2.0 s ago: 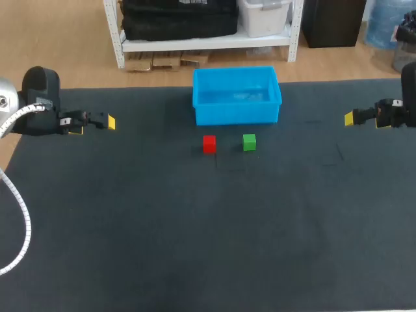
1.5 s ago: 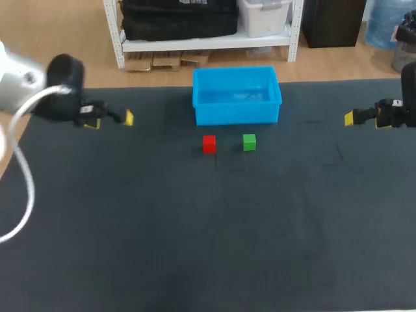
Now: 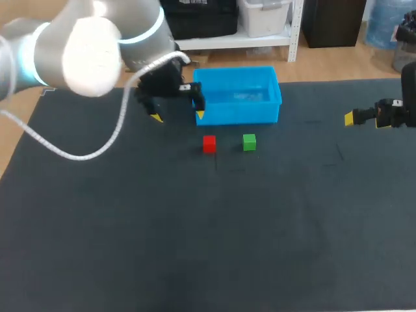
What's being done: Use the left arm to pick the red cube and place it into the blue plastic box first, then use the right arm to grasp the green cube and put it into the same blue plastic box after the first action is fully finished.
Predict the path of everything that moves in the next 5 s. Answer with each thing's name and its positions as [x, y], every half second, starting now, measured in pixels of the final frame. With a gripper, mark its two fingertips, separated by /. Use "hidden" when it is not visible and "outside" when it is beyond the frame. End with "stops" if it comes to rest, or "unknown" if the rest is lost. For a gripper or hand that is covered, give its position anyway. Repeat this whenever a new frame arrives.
robot's left gripper: [161, 119]/[196, 117] [178, 133]/[212, 130] [185, 140]/[218, 137] [192, 138]/[218, 137] [201, 141]/[212, 141] [202, 140]/[214, 140] [197, 140]/[220, 140] [196, 143]/[224, 142] [195, 146]/[223, 145] [195, 148]/[218, 148] [201, 148]/[212, 148]

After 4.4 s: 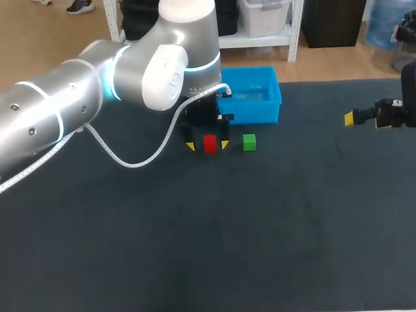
red cube: [210, 144] [208, 144] [211, 136] [205, 106] [199, 87] [193, 80] [195, 79] [200, 82] [206, 85] [211, 88] [212, 93]
robot's left gripper: [193, 148]/[220, 147] [201, 148]/[212, 148] [205, 141]/[216, 142] [201, 109]/[213, 109] [192, 94]/[205, 95] [186, 83]/[198, 84] [190, 85]/[201, 86] [200, 87]/[211, 89] [205, 88]/[215, 90] [206, 91]/[219, 92] [199, 76]/[229, 80]

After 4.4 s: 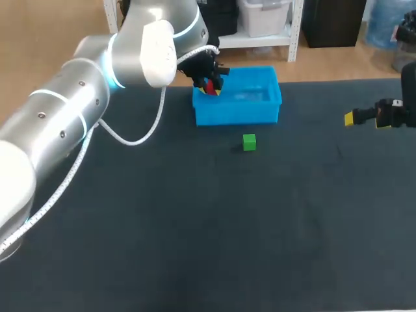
red cube: [211, 87] [212, 92] [214, 97] [215, 101] stops
robot's left gripper: [206, 92]/[216, 93] [201, 78]/[230, 83] [183, 77]/[214, 82] [159, 93]/[192, 97] [141, 121]/[174, 126] [134, 129]/[166, 134] stops
robot's right gripper: [347, 123]/[377, 125] [347, 123]/[377, 125] [347, 123]/[377, 125] [347, 123]/[377, 125] [347, 123]/[377, 125] [347, 123]/[377, 125] [342, 116]/[372, 117] [308, 113]/[344, 112] [296, 113]/[335, 108] [296, 119]/[336, 114] [270, 126]/[309, 120]

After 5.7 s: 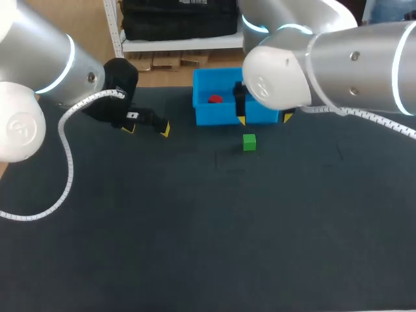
green cube: [249, 142] [249, 142] [249, 142] [249, 142] [249, 142] [252, 142] [252, 139] [247, 107] [252, 92] [255, 87] [256, 83]
robot's right gripper: [246, 124]/[283, 121] [239, 123]/[275, 120] [239, 133]/[274, 131] [235, 143]/[269, 141] [235, 144]/[268, 142] [244, 146]/[259, 146] [245, 144]/[257, 143] [241, 112]/[253, 112] [245, 97]/[257, 97] [247, 91]/[259, 91] [248, 86]/[260, 87]

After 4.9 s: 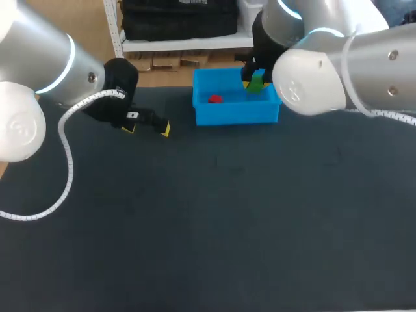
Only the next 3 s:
green cube: [255, 84] [257, 82] [251, 76] hidden hidden hidden [248, 100]
robot's right gripper: [247, 87]/[259, 88] [249, 85]/[261, 86] [244, 79]/[255, 79] [246, 85]/[256, 86] [244, 94]/[255, 94] [242, 93]/[258, 94] [233, 80]/[264, 82]

